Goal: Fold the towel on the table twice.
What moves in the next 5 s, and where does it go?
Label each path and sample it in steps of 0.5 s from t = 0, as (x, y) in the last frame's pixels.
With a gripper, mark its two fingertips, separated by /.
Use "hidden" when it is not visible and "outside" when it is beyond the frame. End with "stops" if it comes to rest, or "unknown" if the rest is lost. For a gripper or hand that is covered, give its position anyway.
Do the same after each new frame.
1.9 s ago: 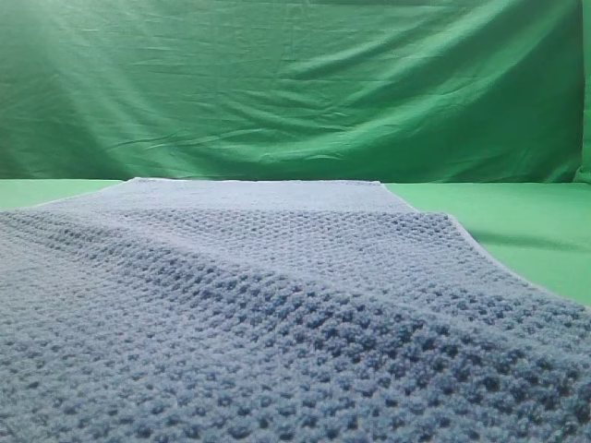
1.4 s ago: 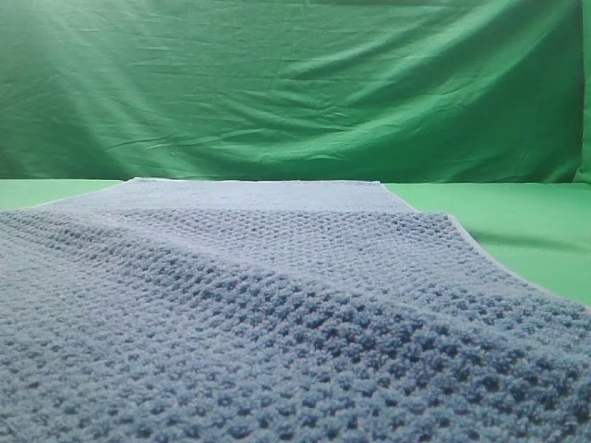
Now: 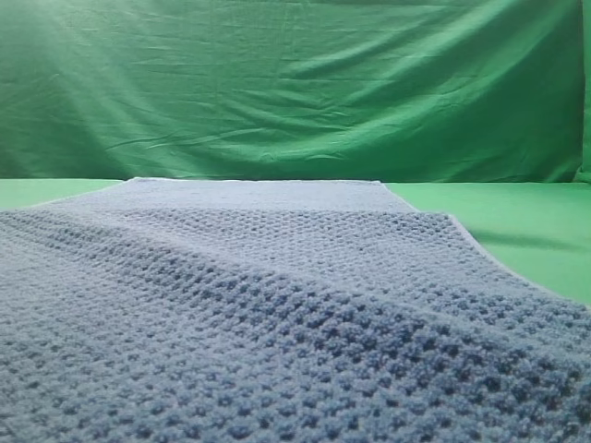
blue textured towel: (280, 317) (280, 317) (280, 317) (280, 317) (280, 317) (280, 317) (280, 317) (280, 317) (280, 317) (276, 258) (265, 172)
left gripper: outside outside outside outside outside outside (0, 197)/(51, 179) (0, 214)/(54, 202) (8, 219)/(30, 214) (32, 121)/(43, 119) (50, 33)/(61, 32)
right gripper: outside outside outside outside (482, 117)/(589, 140) (434, 149)/(535, 171) (381, 192)/(471, 210) (380, 206)/(452, 222) (402, 215)/(427, 221) (412, 119)/(422, 122) (414, 32)/(423, 34)

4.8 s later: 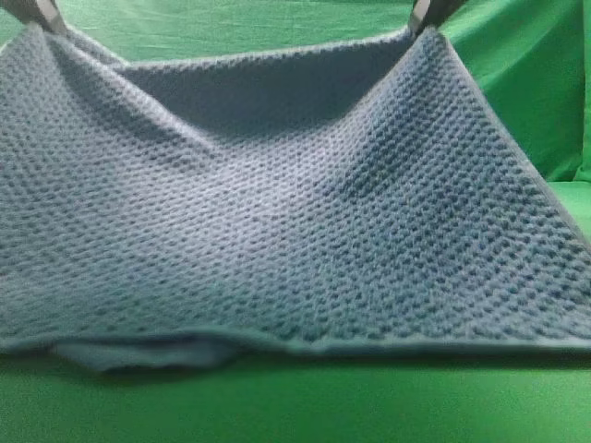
blue textured towel: (272, 205) (250, 106) (272, 91) (275, 91) (276, 95) (275, 96) (273, 96) (278, 100) (287, 108) (292, 137) (297, 167)

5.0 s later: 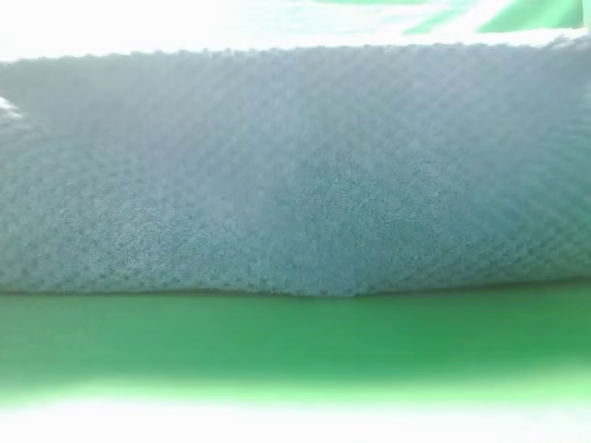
blue textured towel: (297, 169) (295, 184) (295, 197) (294, 212) (294, 216) (294, 221) stops
left gripper: outside (40, 82)/(50, 78) (65, 125)/(75, 121) (76, 165)/(85, 162) outside outside outside outside outside outside outside
right gripper: outside (485, 73)/(494, 79) (465, 113)/(474, 118) (467, 155)/(476, 160) outside outside outside outside outside outside outside

